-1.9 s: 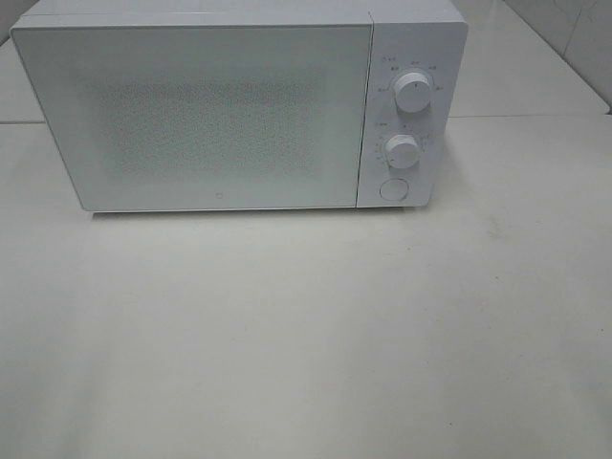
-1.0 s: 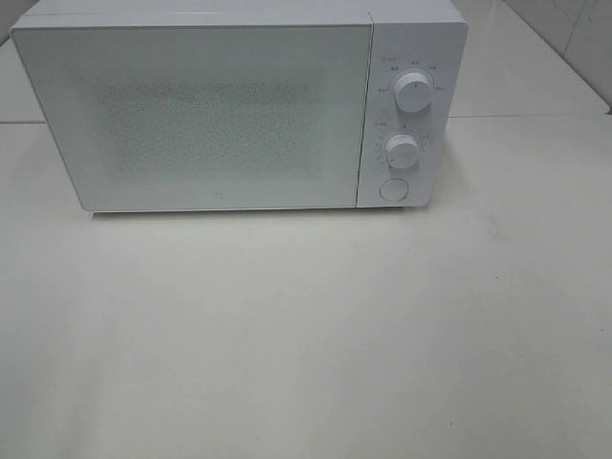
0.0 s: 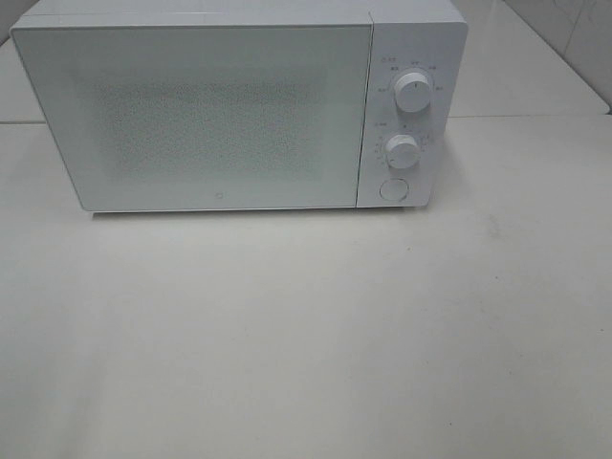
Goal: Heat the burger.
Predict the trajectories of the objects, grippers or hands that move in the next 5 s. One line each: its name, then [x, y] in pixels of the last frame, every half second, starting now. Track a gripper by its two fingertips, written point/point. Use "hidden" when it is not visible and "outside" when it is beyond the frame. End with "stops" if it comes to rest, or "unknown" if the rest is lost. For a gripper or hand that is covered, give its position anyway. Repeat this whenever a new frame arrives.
black robot gripper: outside outside outside [590, 102]/[598, 103] [558, 110]/[567, 110] [490, 149]/[498, 149] [434, 179]/[442, 179] [410, 192]/[417, 193] [426, 195]/[431, 201] [433, 207]/[435, 214] [409, 209]/[410, 217]

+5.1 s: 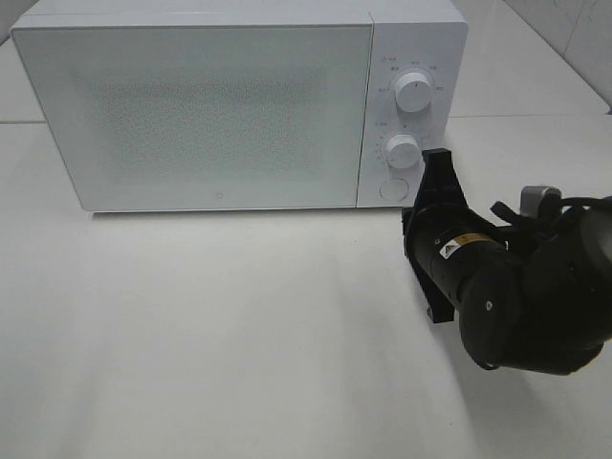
white microwave door: [203, 118] [203, 118] [203, 118] [203, 118] [203, 118] [203, 118] [203, 118] [203, 118] [179, 166] [115, 220] [94, 228]
black robot gripper: [404, 209]/[405, 217] [394, 196]/[395, 203] [393, 186]/[393, 193] [392, 185]/[392, 192] [392, 186]/[392, 192] [391, 186]/[391, 193] [392, 186]/[392, 193] [393, 186]/[393, 192] [390, 187]/[390, 194] [390, 187]/[390, 194] [385, 191]/[386, 197]

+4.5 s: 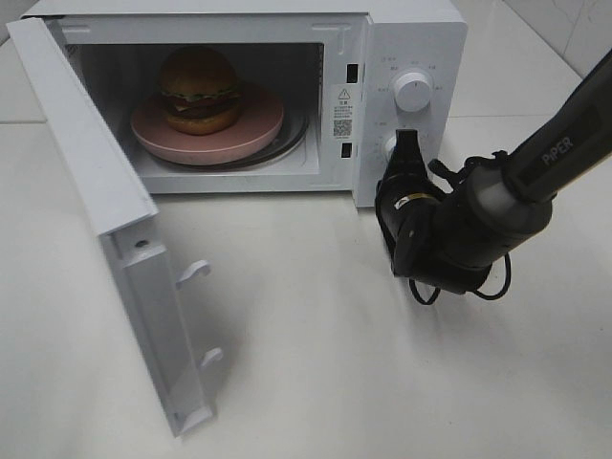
white microwave door: [115, 220] [94, 228] [74, 235] [54, 243] stops
black robot gripper: [390, 187]/[390, 194] [385, 191]/[386, 197] [380, 194]/[383, 200] [375, 197]/[379, 204] [378, 227]/[384, 233] [382, 256]/[390, 263] [380, 267]/[389, 279] [368, 231]/[372, 262] [341, 195]/[344, 237] [306, 163]/[310, 211] [273, 145]/[278, 198]

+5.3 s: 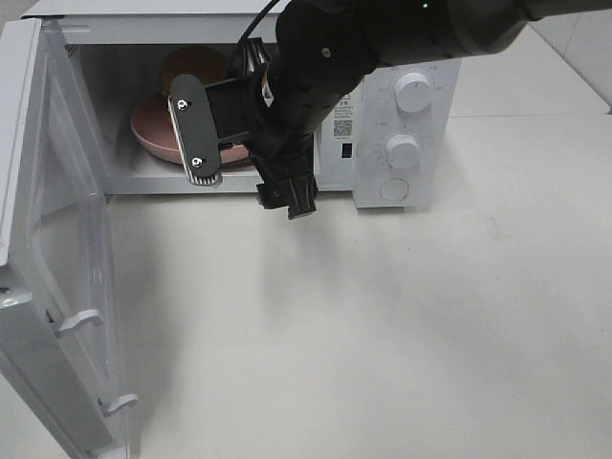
pink plate: [208, 124] [208, 124] [208, 124] [213, 125] [219, 126] [225, 126] [230, 133] [232, 143] [232, 154] [232, 169] [250, 189]
burger: [200, 91] [200, 91] [200, 91] [206, 91] [213, 91] [219, 92] [222, 99] [223, 108] [222, 118] [221, 131] [238, 146]
black robot gripper: [258, 140]/[265, 196] [249, 134]/[254, 188] [239, 128]/[244, 180] [240, 134]/[244, 173] [240, 140]/[243, 166] [241, 145]/[243, 159] [252, 155]/[254, 166] [257, 167]/[259, 177] [263, 179]/[265, 190] [272, 196]/[274, 207] [301, 217]/[304, 229]

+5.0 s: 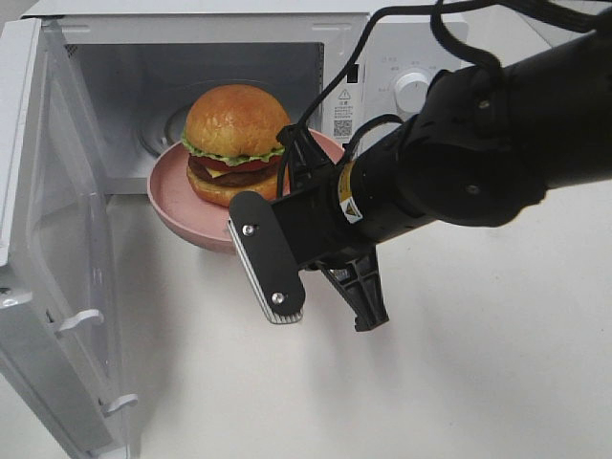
pink plate: [250, 189] [296, 201] [354, 211] [434, 213] [572, 231] [599, 208] hidden hidden hidden hidden hidden
burger: [238, 146] [282, 149] [343, 156] [427, 153] [572, 172] hidden hidden hidden hidden hidden hidden
black robot gripper: [301, 217]/[304, 229] [361, 229]/[364, 242] [433, 239]/[437, 252] [526, 241]/[530, 254] outside outside outside outside outside [601, 351]/[603, 363] [593, 364]/[589, 376]

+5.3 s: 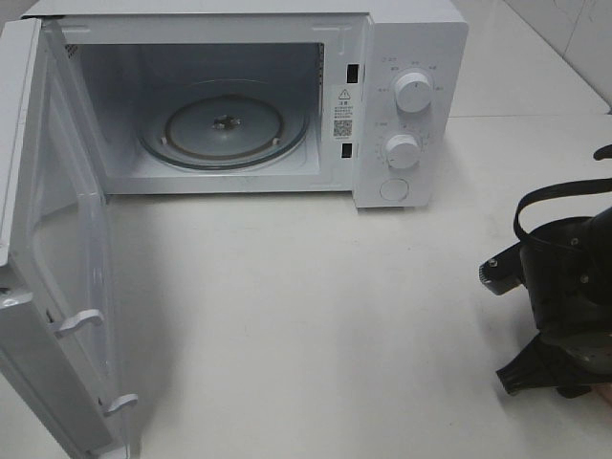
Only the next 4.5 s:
black robot gripper: [587, 373]/[580, 384] [604, 347]/[577, 383] [609, 316]/[586, 348] [610, 331]/[595, 362] outside outside outside outside outside outside

